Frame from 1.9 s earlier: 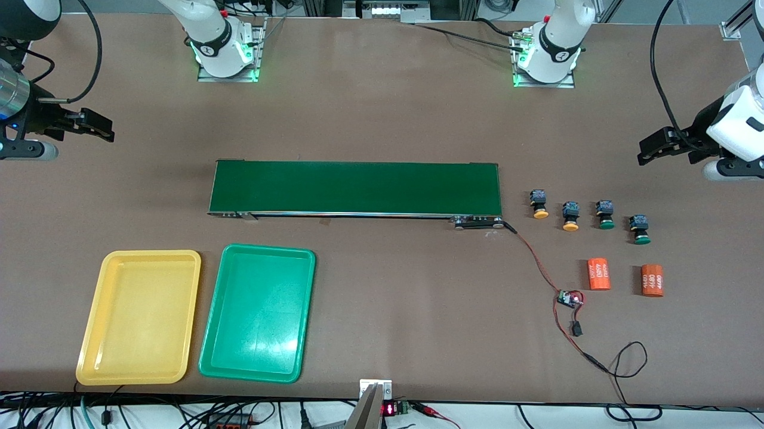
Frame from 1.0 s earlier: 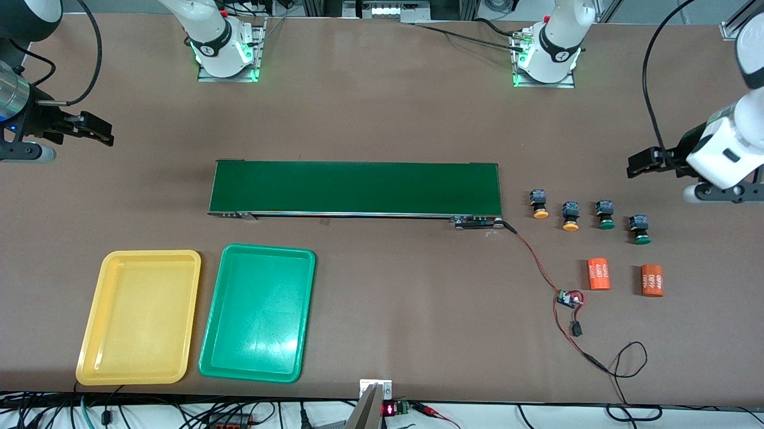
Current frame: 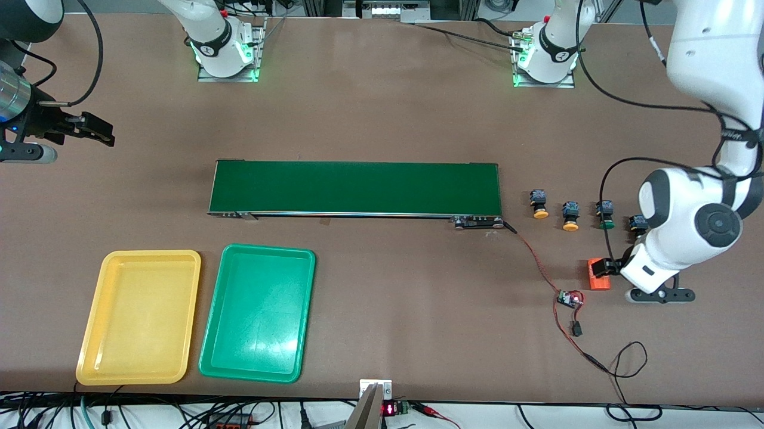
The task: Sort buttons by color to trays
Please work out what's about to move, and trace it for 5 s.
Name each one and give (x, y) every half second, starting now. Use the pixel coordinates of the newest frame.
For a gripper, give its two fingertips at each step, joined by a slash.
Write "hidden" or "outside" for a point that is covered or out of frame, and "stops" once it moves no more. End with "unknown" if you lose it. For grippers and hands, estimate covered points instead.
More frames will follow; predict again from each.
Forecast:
orange cylinder: (598, 274) (598, 274) (590, 265) hidden hidden (470, 192) (468, 191) (460, 190) (452, 189) (444, 189) (436, 189)
robot's left gripper: (597, 275)/(633, 275) (583, 280)/(613, 280) (577, 270)/(595, 270) (539, 225)/(552, 239) (488, 196)/(490, 214) (470, 187)/(469, 204) (479, 177)/(477, 209) (506, 177)/(524, 207) (570, 213)/(604, 232) (585, 212)/(622, 221) (577, 213)/(612, 212)

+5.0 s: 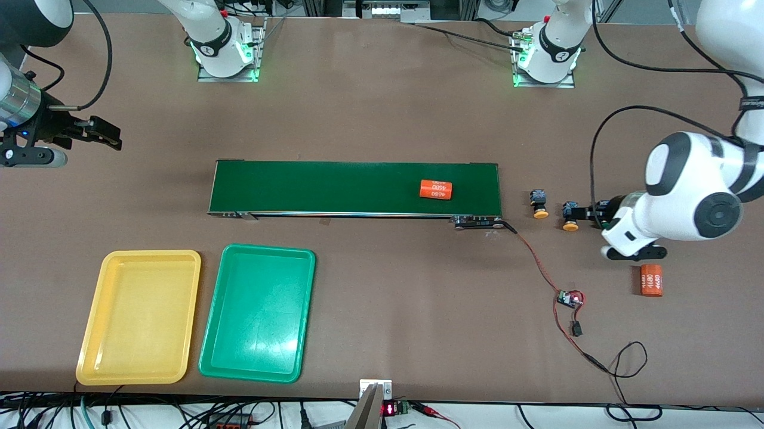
orange cylinder: (436, 189) (428, 189) (420, 189) (412, 189) (405, 188) (397, 187) (390, 186) (383, 185) (375, 185) (368, 185) (361, 185)
yellow push button: (538, 204) (538, 204) (538, 204) (546, 203) (529, 199) (491, 194) (454, 189) (444, 188) (437, 188) (430, 188) (422, 187)
robot's left gripper: (573, 212)/(608, 211) (535, 205)/(566, 202) (520, 198)/(546, 196) (534, 197)/(547, 196) (513, 188)/(528, 188) (450, 177)/(465, 177) (462, 186)/(496, 185) (542, 215)/(578, 210) (550, 218)/(583, 215) (552, 216)/(582, 215) (560, 218)/(575, 218)
robot's right gripper: (72, 145)/(118, 146) (72, 145)/(118, 146) (72, 145)/(118, 146) (75, 146)/(121, 146) (76, 146)/(121, 146) (76, 146)/(122, 147) (77, 147)/(122, 147) (77, 148)/(122, 147) (81, 147)/(127, 146) (103, 129)/(145, 127) (225, 115)/(265, 118)

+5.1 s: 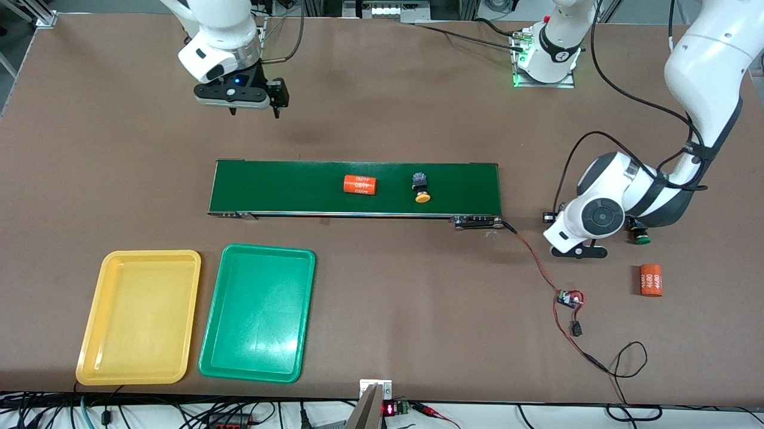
orange cylinder: (359, 185) (352, 185) (344, 185) (337, 185) (330, 184) (322, 184) (315, 184) (307, 184) (299, 184) (292, 184) (284, 184)
yellow push button: (420, 187) (413, 187) (407, 187) (398, 187) (390, 187) (383, 187) (376, 187) (368, 187) (360, 187) (353, 187) (284, 204)
yellow push button: hidden (519, 194) hidden (465, 187) (457, 187) (450, 187) (442, 187) (435, 187) (427, 187) (419, 187) (412, 187)
robot's left gripper: (556, 217)/(571, 217) (501, 193)/(516, 193) (461, 183)/(477, 182) (486, 198)/(520, 192) (567, 227)/(605, 219) (621, 247)/(660, 246) (642, 267)/(680, 278) (641, 272)/(676, 287) (635, 273)/(668, 284) (640, 278)/(658, 284) (606, 238)/(622, 247)
robot's right gripper: (235, 113)/(275, 116) (264, 118)/(302, 120) (293, 127)/(329, 128) (302, 130)/(338, 131) (313, 137)/(348, 138) (330, 153)/(364, 154) (335, 165)/(368, 165) (338, 174)/(371, 174) (334, 180)/(366, 181) (339, 186)/(363, 187) (321, 204)/(334, 204)

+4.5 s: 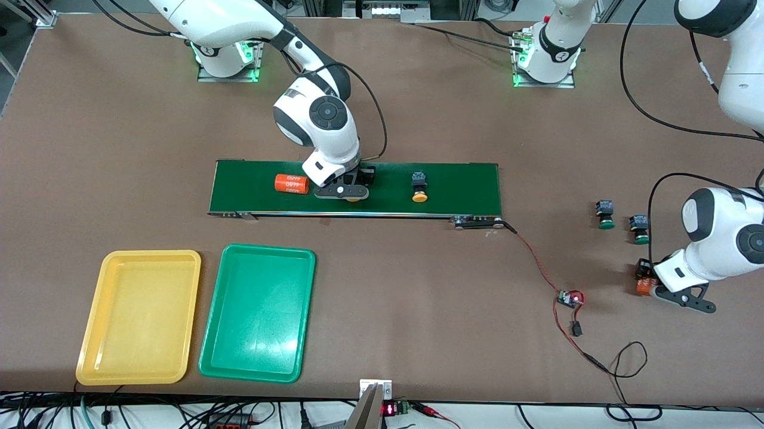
orange cylinder: (291, 184) (284, 184) (276, 184) (268, 184) (261, 184) (253, 184) (246, 182) (239, 182) (232, 182) (224, 182) (215, 183)
orange cylinder: (647, 281) hidden hidden hidden hidden (456, 179) (450, 184) (444, 186) (436, 186) (430, 186) (423, 186)
yellow push button: (352, 187) (280, 205) (207, 223) (147, 240) (139, 259) (132, 277) stops
yellow push button: (419, 187) (411, 187) (404, 187) (396, 187) (388, 186) (380, 186) (373, 186) (365, 186) (358, 186) (352, 186) (345, 186)
green push button: (605, 214) (605, 214) (605, 214) (605, 214) hidden hidden hidden (605, 214) (605, 214) (600, 214) (569, 207)
robot's left gripper: (639, 277)/(657, 283) (602, 235)/(618, 245) (535, 195)/(542, 211) (473, 173)/(475, 190) (471, 169)/(475, 199) (523, 200)/(538, 229) (563, 228)/(597, 237) (587, 226)/(622, 229) (590, 215)/(621, 217) (589, 212)/(606, 213) (576, 209)/(591, 211)
robot's right gripper: (339, 187)/(363, 187) (316, 206)/(330, 206) (215, 232)/(231, 230) (144, 254)/(160, 251) (123, 285)/(138, 281) (109, 287)/(129, 282) (100, 291)/(139, 282) (129, 260)/(167, 255) (162, 217)/(199, 216) (219, 188)/(257, 186) (267, 170)/(304, 170)

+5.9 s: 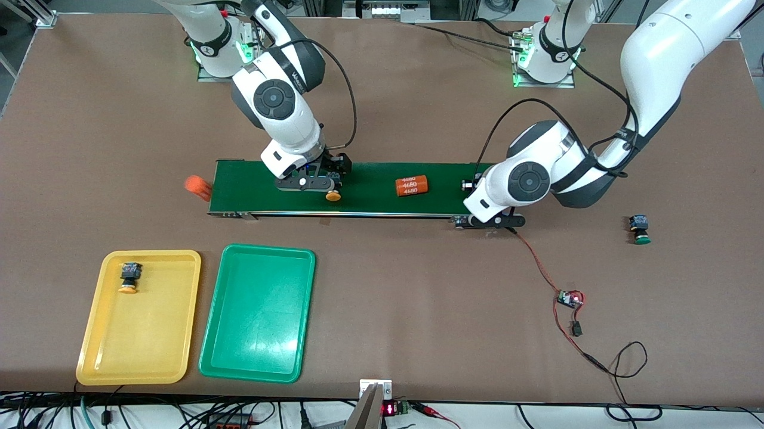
orange cylinder: (199, 187) (183, 180) (183, 180) (183, 180) (183, 180) hidden hidden (183, 180) stops
orange cylinder: (412, 186) (405, 186) (398, 186) (391, 186) (384, 186) (379, 185) (372, 185) (366, 185) (359, 185) (352, 185) (346, 185)
yellow push button: (333, 186) (326, 186) (320, 186) (306, 193) (290, 200) (230, 225) (183, 249) (160, 263) (154, 272) stops
green push button: (476, 186) (472, 187) (465, 187) (458, 187) (451, 187) (445, 187) (439, 187) (433, 187) (426, 187) (419, 187) (412, 187)
green push button: (640, 229) (640, 229) hidden hidden (640, 229) (637, 228) (609, 220) (532, 202) (486, 192) (473, 189) (469, 189)
robot's left gripper: (471, 186)/(489, 186) (491, 200)/(525, 197) (581, 224)/(619, 223) (629, 237)/(667, 240) (626, 234)/(658, 236) (632, 235)/(644, 236) (604, 227)/(615, 228) (517, 208)/(528, 208) (476, 194)/(488, 195) (473, 201)/(504, 201) (519, 226)/(554, 223)
robot's right gripper: (308, 175)/(341, 176) (308, 180)/(340, 181) (310, 187)/(336, 188) (306, 196)/(323, 196) (288, 207)/(300, 208) (219, 231)/(232, 231) (177, 258)/(190, 258) (144, 277)/(156, 275) (145, 283)/(158, 280) (138, 288)/(167, 284) (143, 268)/(179, 264)

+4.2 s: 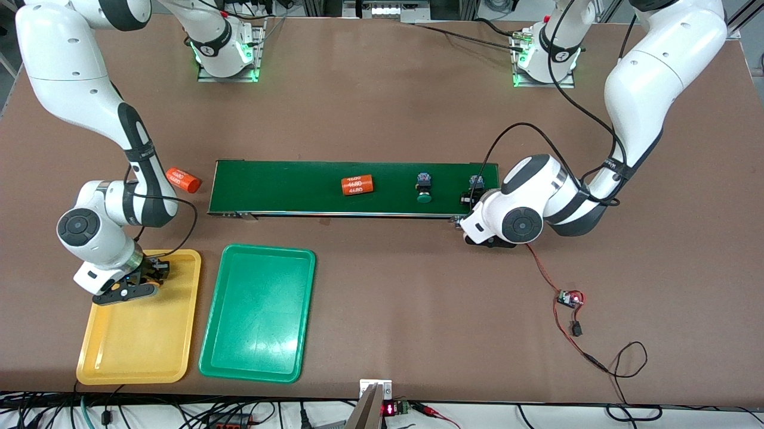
orange cylinder: (357, 185) (350, 185) (344, 185) (337, 185) (330, 185) (323, 185) (317, 185) (309, 185) (302, 185) (295, 185) (288, 185)
green push button: (424, 187) (416, 187) (410, 187) (404, 187) (397, 187) (390, 187) (383, 187) (377, 187) (369, 187) (362, 188) (354, 189)
green push button: (475, 189) (471, 189) (467, 189) (460, 189) (453, 189) (446, 189) (440, 189) (433, 189) (426, 189) (419, 189) (412, 189)
robot's left gripper: (470, 194)/(488, 196) (482, 206)/(517, 206) (536, 233)/(573, 229) (582, 229)/(623, 232) (632, 202)/(675, 208) (649, 188)/(697, 190) (639, 165)/(687, 166) (638, 154)/(686, 156) (642, 162)/(690, 164) stops
robot's right gripper: (145, 284)/(159, 281) (136, 286)/(171, 281) (157, 251)/(193, 248) (217, 203)/(252, 202) (285, 164)/(319, 165) (307, 151)/(341, 152) (326, 146)/(359, 148) (334, 164)/(367, 168) (340, 173)/(372, 177) (340, 173)/(371, 178) (342, 180)/(362, 183)

